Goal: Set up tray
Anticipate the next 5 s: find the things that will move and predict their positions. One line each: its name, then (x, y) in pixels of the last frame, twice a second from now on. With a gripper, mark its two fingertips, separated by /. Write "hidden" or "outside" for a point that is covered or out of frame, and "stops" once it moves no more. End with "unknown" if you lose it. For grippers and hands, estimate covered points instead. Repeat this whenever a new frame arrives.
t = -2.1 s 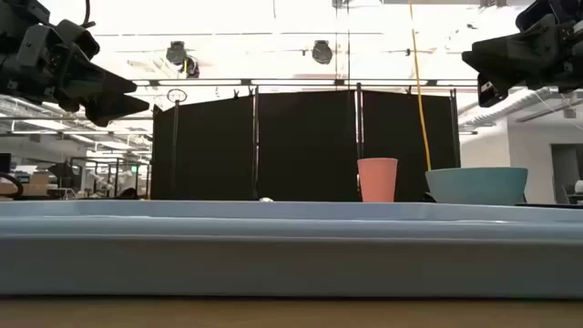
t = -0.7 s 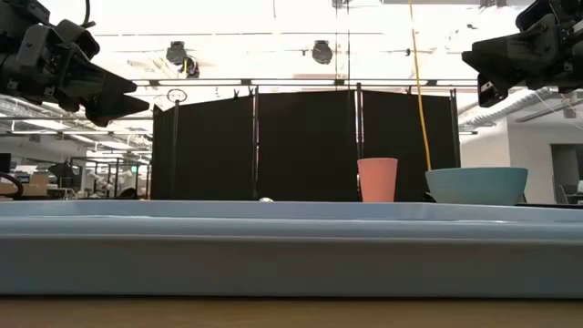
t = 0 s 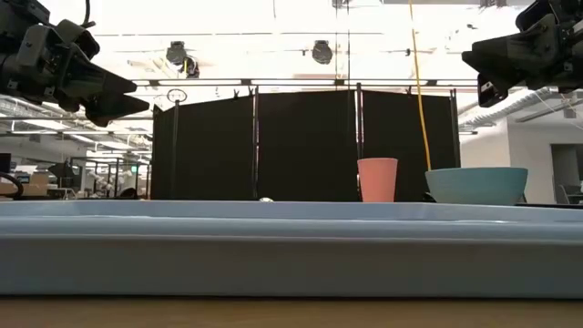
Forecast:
robot's left gripper: (149, 105)/(136, 88) (149, 105)/(136, 88) (149, 105)/(136, 88) (152, 96)/(141, 80) (153, 91)/(144, 70) (161, 88)/(162, 64) (176, 89)/(182, 76) (177, 116)/(180, 101) (170, 110)/(162, 91) (167, 101)/(159, 86) (166, 105)/(159, 91)
robot's right gripper: (471, 77)/(463, 83) (471, 77)/(463, 83) (471, 76)/(463, 83) (471, 75)/(463, 82) (470, 67)/(463, 74) (455, 69)/(451, 75) (449, 62)/(454, 66) (401, 81)/(406, 82) (398, 128)/(403, 129) (380, 150)/(385, 151) (387, 161)/(392, 161)

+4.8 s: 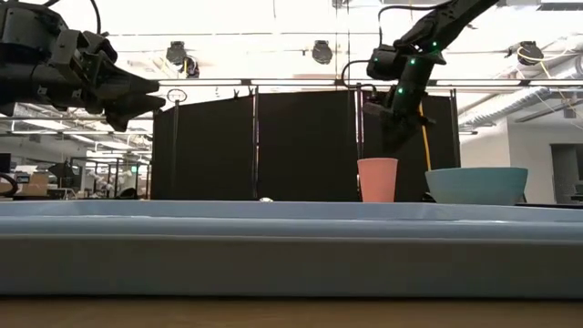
pink cup: (378, 184) (380, 183) (369, 181) (342, 146) (330, 100) (369, 150) (388, 176) stops
robot's right gripper: (386, 158)/(391, 158) (395, 171)/(400, 172) (385, 168)/(385, 168) (349, 125)/(349, 125) (337, 81)/(337, 81) (379, 129)/(379, 130) (383, 151)/(383, 151) (378, 144)/(380, 146) (402, 63)/(403, 74) (569, 77)/(566, 93) outside

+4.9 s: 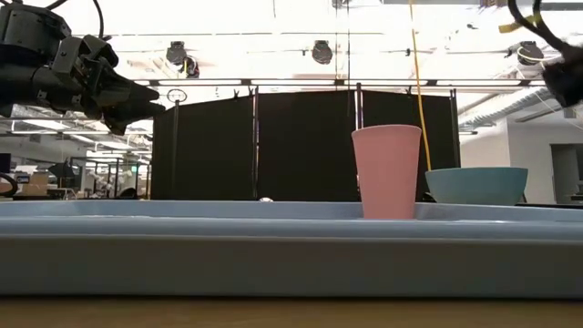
pink cup: (387, 179) (387, 179) (385, 179) (379, 179) (370, 179) (369, 179) (368, 179) (368, 179) hidden hidden hidden
teal green plate: hidden hidden hidden hidden (544, 124) (505, 45) (481, 66) (456, 87) (433, 103) (410, 115) (387, 127)
pale blue tray: (291, 248) (291, 248) (291, 248) (289, 249) (286, 250) (286, 250) (286, 251) (286, 251) (287, 254) (289, 259) (291, 263)
robot's right gripper: outside outside outside outside outside (449, 110)/(449, 110) (380, 126)/(380, 126) (363, 150)/(363, 150) (406, 200)/(406, 200) (431, 218)/(431, 218) (427, 213)/(425, 219)

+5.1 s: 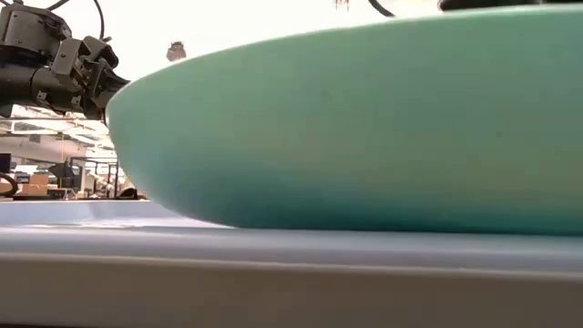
pink cup: hidden hidden hidden (387, 174) (371, 169) (354, 171) (356, 172) (359, 173) (361, 173) hidden (363, 173)
teal green plate: (383, 129) (341, 129) (318, 181) (244, 191) (244, 191) (244, 191) (244, 191) (244, 191) (244, 191) (297, 180) (351, 182)
robot's right gripper: (425, 211)/(424, 218) (410, 198)/(409, 208) (400, 180)/(399, 193) (387, 147)/(386, 165) (364, 40)/(357, 63) (376, 9)/(367, 32) outside (287, 112)/(287, 112) (359, 204)/(359, 204) (431, 252)/(431, 252) (497, 231)/(497, 231)

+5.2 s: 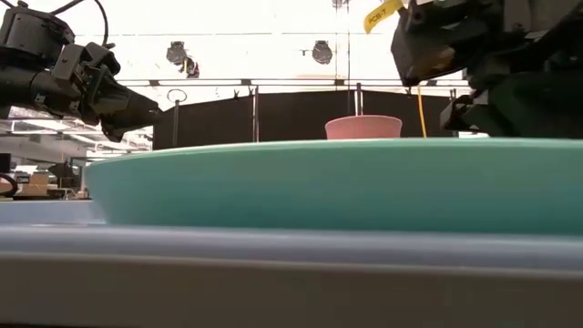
teal green plate: (363, 188) (380, 187) stops
light blue bowl: hidden hidden hidden hidden hidden hidden hidden hidden hidden (443, 139) (409, 27)
robot's right gripper: (523, 229)/(523, 229) (552, 228)/(552, 228) outside (417, 91)/(417, 91) (487, 143)/(488, 143) (499, 170)/(507, 167) (501, 173)/(509, 170) (502, 187)/(509, 184) (497, 191)/(497, 191) (457, 143)/(457, 143) (390, 34)/(390, 34)

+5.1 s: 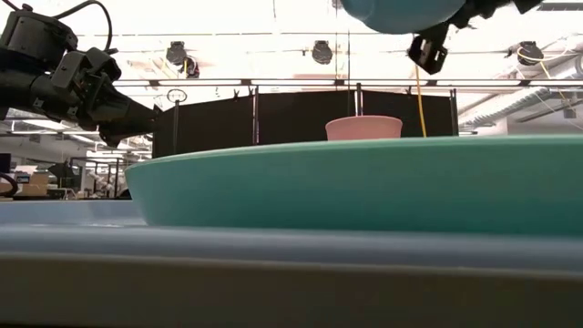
light blue bowl: (402, 5) hidden (433, 65) (446, 87) stops
robot's right gripper: (384, 29)/(384, 29) (353, 17)/(353, 17) (387, 135)/(387, 135) (383, 149)/(383, 150) (369, 122)/(368, 133) outside (431, 10)/(424, 23) (513, 22)/(502, 32) (514, 47)/(502, 56) (509, 98)/(496, 107) (505, 149)/(494, 157)

